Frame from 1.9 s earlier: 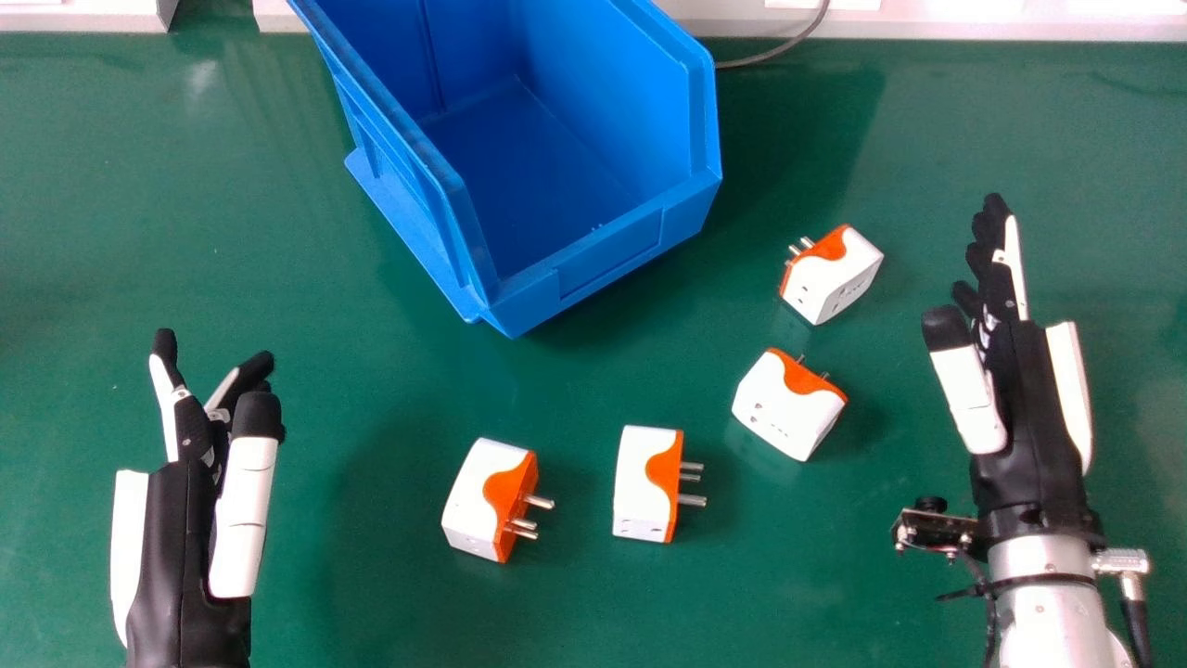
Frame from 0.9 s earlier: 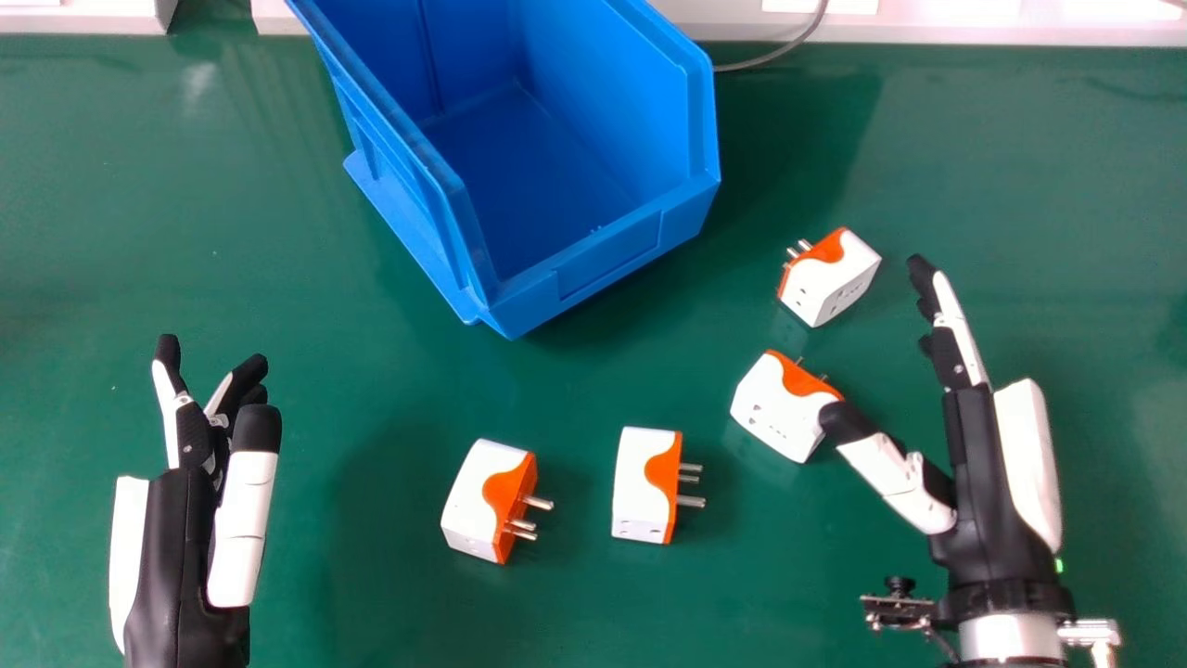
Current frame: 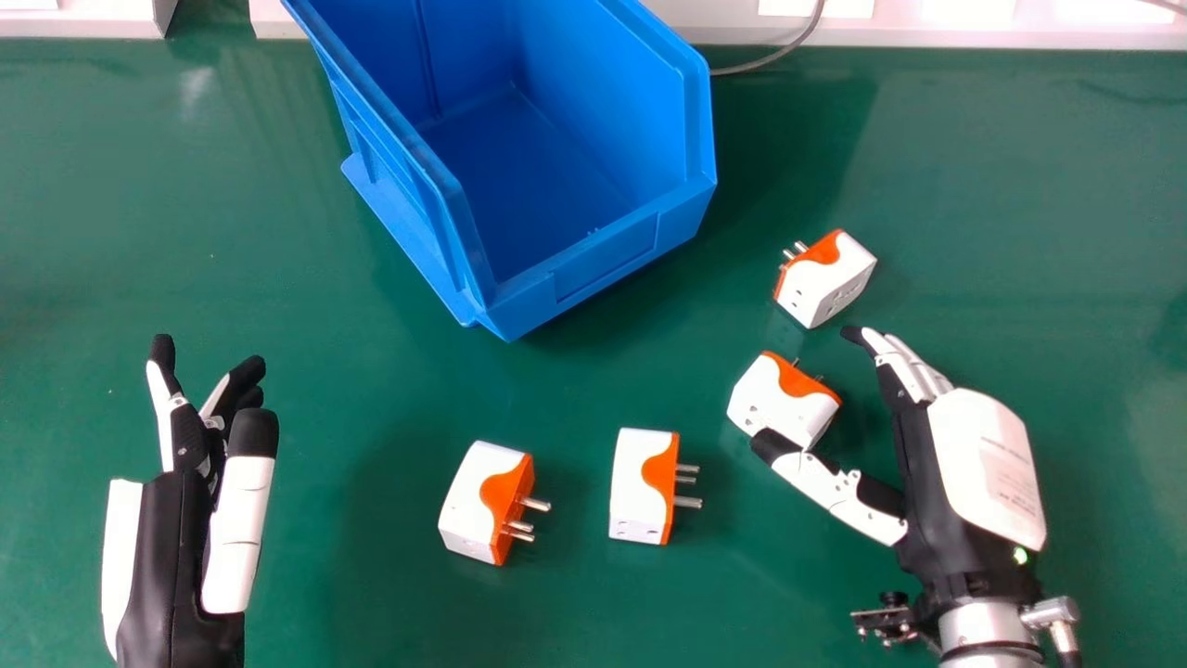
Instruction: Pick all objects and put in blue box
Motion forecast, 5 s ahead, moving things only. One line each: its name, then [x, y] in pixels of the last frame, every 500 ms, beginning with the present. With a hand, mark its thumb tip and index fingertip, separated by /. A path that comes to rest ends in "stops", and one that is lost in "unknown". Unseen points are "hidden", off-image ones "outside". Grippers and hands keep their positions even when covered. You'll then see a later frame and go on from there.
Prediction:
white and orange plug adapter: [786, 405] [786, 405] [786, 405] [786, 405] [783, 393] [795, 400] [740, 345] [641, 248] [542, 152] [498, 122] [490, 137]
right robot hand: [760, 442]/[849, 334] [744, 452]/[837, 332] [735, 458]/[829, 328] [747, 443]/[833, 315] [742, 430]/[794, 343] [756, 444]/[804, 347] [709, 397]/[745, 289] [620, 310]/[639, 190] [531, 224]/[532, 90] [493, 186]/[492, 37] [488, 181]/[495, 16]

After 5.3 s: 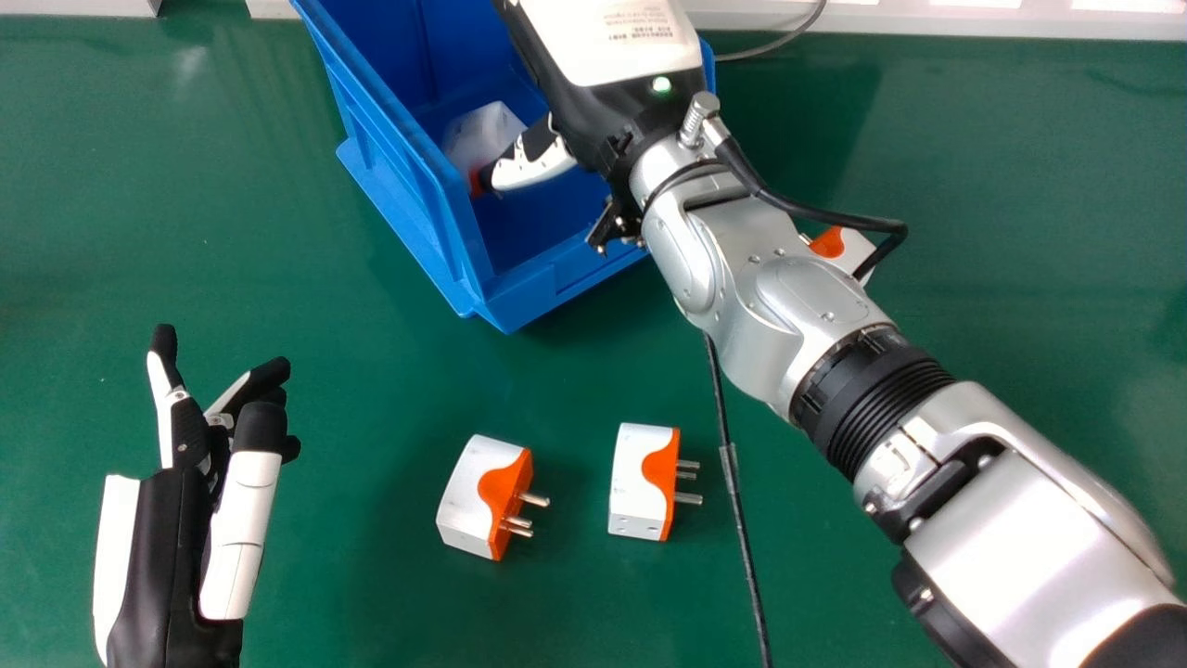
white and orange plug adapter: [486, 147] [497, 104] [501, 87] [501, 87] [496, 93] [490, 102] [490, 102] [490, 102] [491, 99] [494, 91] [497, 85]
white and orange plug adapter: [647, 484] [647, 484] [647, 484] [647, 484] [641, 484] [632, 484] [630, 482] [628, 480] [626, 438] [625, 337] [597, 215]
white and orange plug adapter: [836, 276] [836, 276] [829, 277] [822, 278] [816, 278] [807, 278] [807, 278] [807, 278] [807, 278] hidden hidden
right robot hand: [486, 178]/[497, 4] [523, 226]/[534, 5] [600, 391]/[613, 168] [655, 561]/[669, 362] [639, 596]/[647, 403] [626, 587]/[628, 396] [616, 574]/[616, 407] [605, 561]/[604, 418] [596, 515]/[595, 381] [590, 421]/[591, 273] [560, 305]/[556, 145]

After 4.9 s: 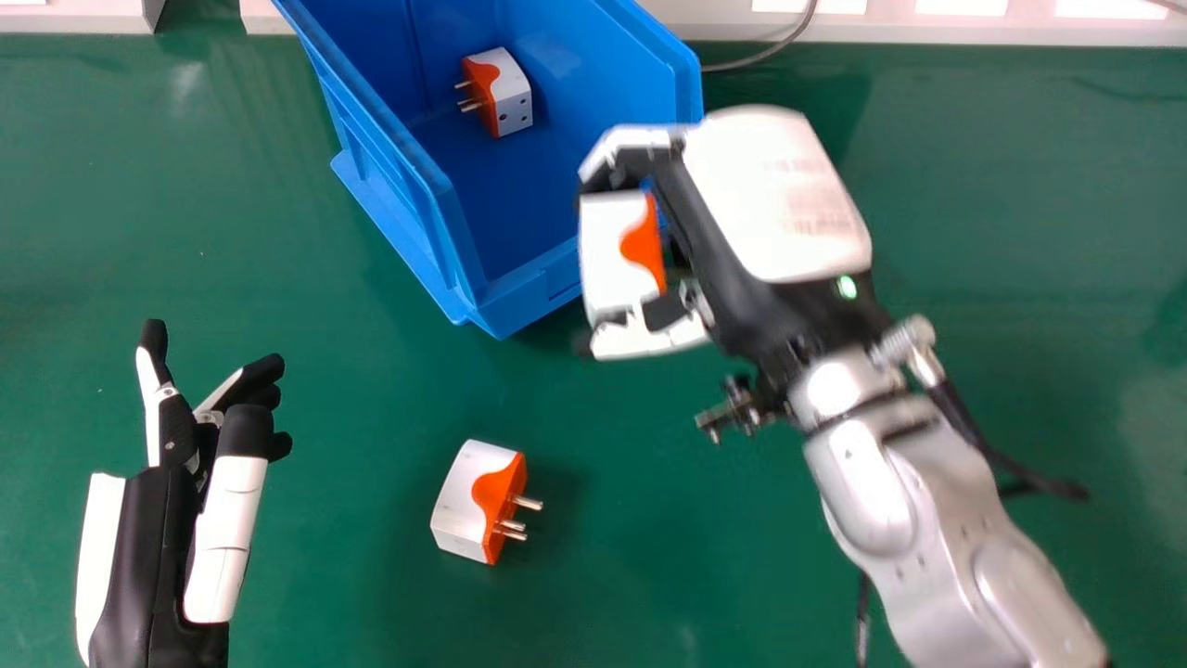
white and orange plug adapter: [623, 256] [525, 151] [499, 144] [503, 154] [489, 151] [484, 161] stops
right robot hand: [584, 345]/[588, 186] [504, 241]/[484, 86] [492, 230]/[463, 85] [500, 225]/[468, 86] [481, 175]/[456, 30] [491, 192]/[518, 18] [591, 309]/[662, 87] [682, 333]/[774, 117] [768, 295]/[864, 121] [770, 319]/[852, 181] [774, 321]/[845, 199]

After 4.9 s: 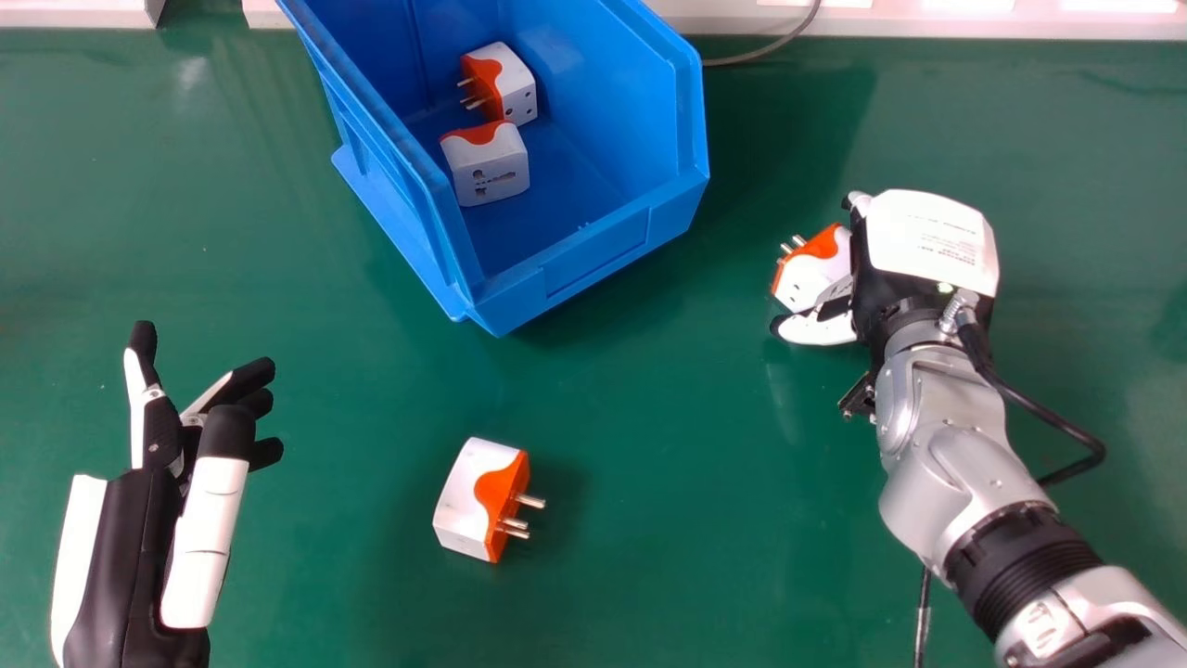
white and orange plug adapter: [822, 271] [822, 271] [822, 271] [822, 273] [822, 280] [823, 288] [812, 255] [754, 251] [648, 174] [550, 129] [502, 118]
right robot hand: [777, 325]/[848, 202] [762, 306]/[835, 187] [758, 311]/[822, 201] [756, 306]/[804, 222] [757, 299]/[801, 214] [771, 317]/[804, 231] [763, 287]/[799, 198] [695, 292]/[732, 180] [585, 222]/[614, 79] [492, 186]/[504, 39] [458, 161]/[482, 24]

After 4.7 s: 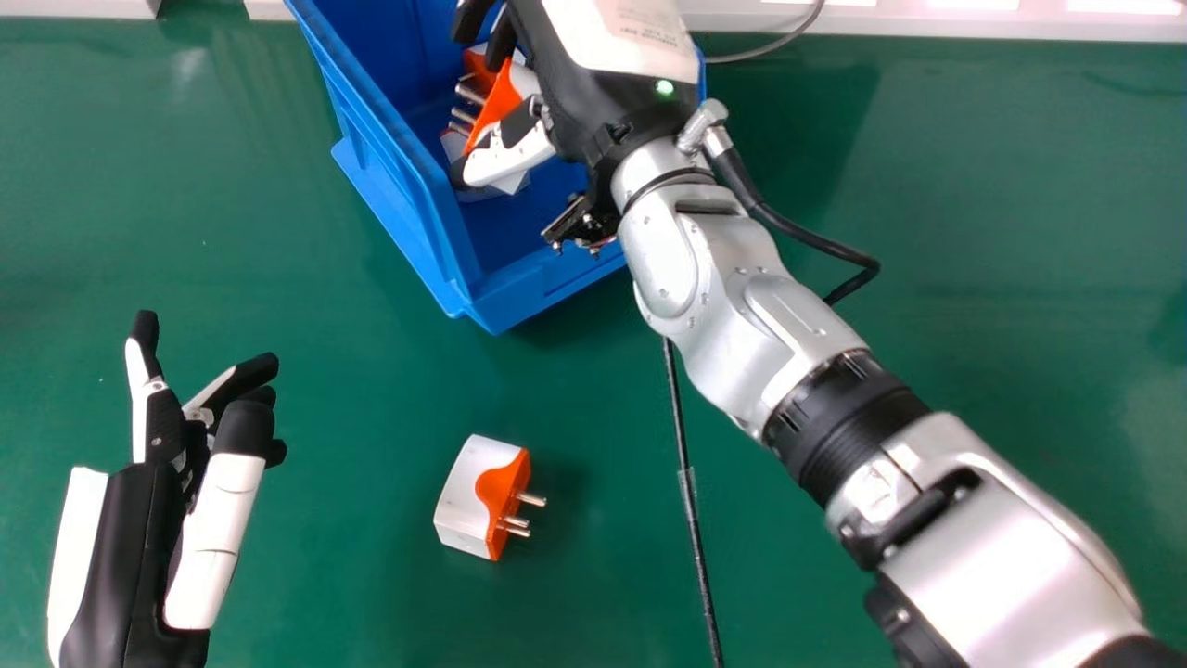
white and orange plug adapter: [484, 161] [484, 173] [484, 185] [481, 195] stops
white and orange plug adapter: [512, 117] [495, 118] [478, 120] [468, 127] stops
left robot hand: [249, 410]/[146, 319] [252, 409]/[150, 318] [255, 407]/[153, 316] [255, 413]/[154, 325] [261, 420]/[157, 334] [280, 421]/[165, 330] [293, 423]/[172, 330] [296, 426]/[175, 331] [296, 433]/[179, 338] [296, 440]/[185, 343] [295, 439]/[188, 342]
right robot hand: [456, 176]/[462, 32] [459, 151]/[495, 18] [462, 125]/[528, 5] [500, 248]/[563, 73] [533, 447]/[575, 218] [512, 601]/[540, 408] [479, 590]/[493, 413] [463, 560]/[481, 393] [450, 545]/[477, 396] [461, 541]/[481, 409] [481, 569]/[489, 436]

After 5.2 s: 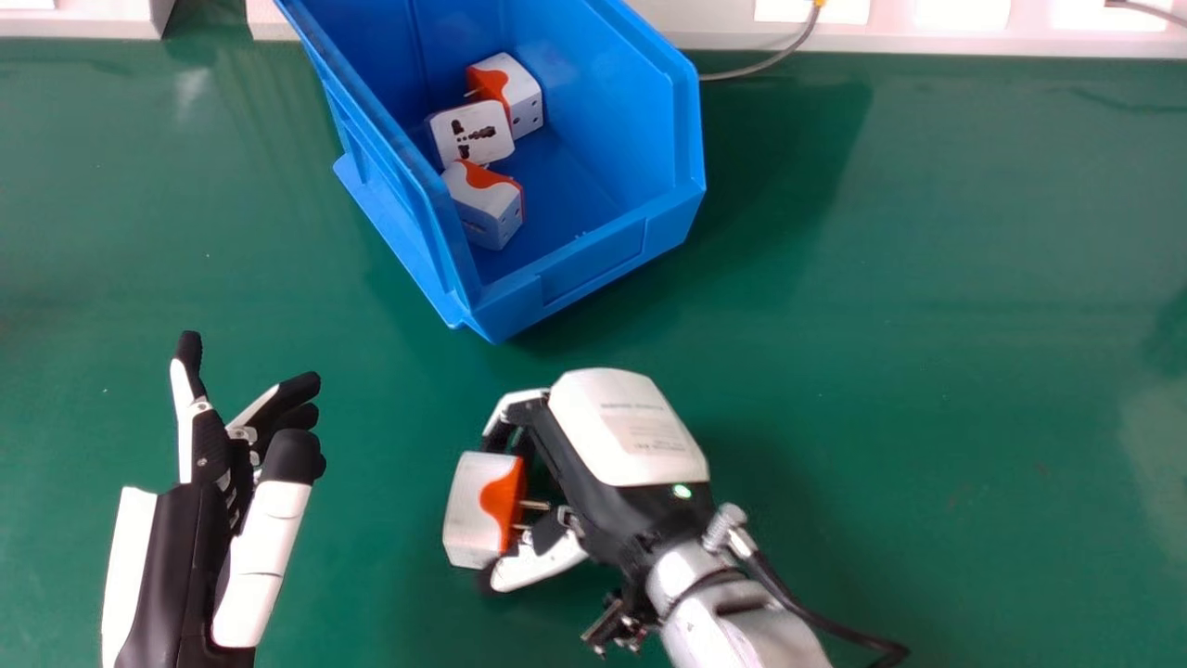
white and orange plug adapter: [486, 508] [601, 434] [561, 254] [519, 161] [505, 139] [512, 127] [512, 203] [519, 226] stops
left robot hand: [295, 438]/[189, 340] [289, 429]/[184, 330] [288, 426]/[184, 332] [286, 425]/[182, 332] [284, 426]/[180, 330] [281, 427]/[177, 327] [284, 422]/[181, 325] [285, 417]/[187, 325] [281, 415]/[182, 325] [274, 413]/[175, 324] [265, 408]/[169, 319]
right robot hand: [486, 581]/[492, 447] [588, 512]/[618, 371] [555, 336]/[570, 186] [521, 239]/[526, 94] [515, 212]/[513, 76] [526, 198]/[518, 67] [484, 145]/[535, 0] [539, 215]/[588, 30] [635, 337]/[692, 166] [786, 288]/[820, 224] [872, 276]/[881, 215]

